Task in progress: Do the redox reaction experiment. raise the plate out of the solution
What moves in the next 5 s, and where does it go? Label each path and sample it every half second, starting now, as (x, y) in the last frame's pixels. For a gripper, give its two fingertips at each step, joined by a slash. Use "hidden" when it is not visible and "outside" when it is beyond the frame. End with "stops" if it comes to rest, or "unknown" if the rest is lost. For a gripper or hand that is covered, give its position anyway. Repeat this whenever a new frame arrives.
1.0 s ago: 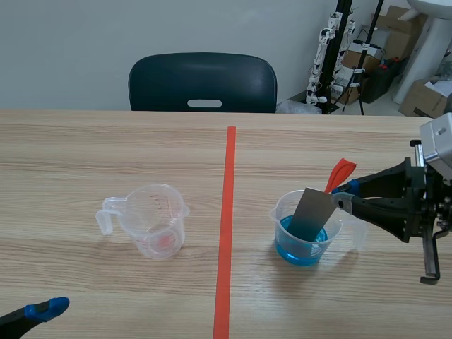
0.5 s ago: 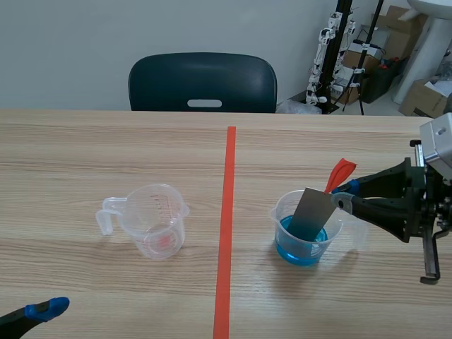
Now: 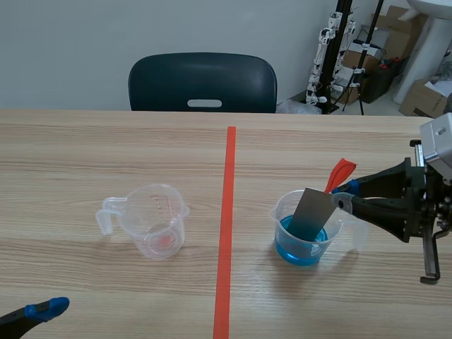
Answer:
metal plate with red loop: (311, 216) (313, 213) (315, 210) (317, 203) (320, 195) (326, 181) (333, 165) (340, 149) (340, 142) stops
robot's left gripper: (64, 315)/outside (64, 315)/outside (59, 319)/outside outside (7, 282)/(7, 282) (70, 228)/(70, 228) (155, 214)/(155, 214) (217, 194)/(217, 194) (268, 193)/(268, 193) (266, 184)/(266, 184) (267, 185)/(267, 185)
robot's right gripper: (341, 191)/(341, 191) (341, 191)/(341, 191) (344, 183)/(344, 183) (357, 172)/(357, 171) (358, 162)/(358, 161) (363, 154)/(363, 154) (375, 128)/(375, 128) (381, 106)/(381, 105) (381, 97)/(381, 96) (384, 89)/(384, 89) (384, 92)/(384, 92)

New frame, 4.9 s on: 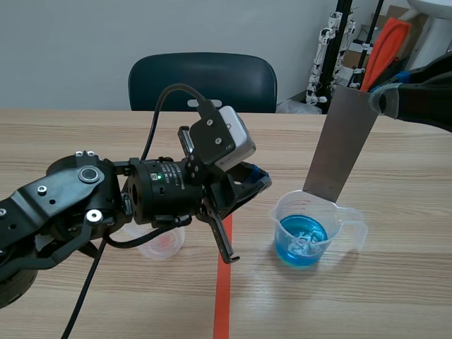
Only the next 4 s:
robot's left gripper: (266, 183)/(266, 183) (269, 196)/(269, 196) stops

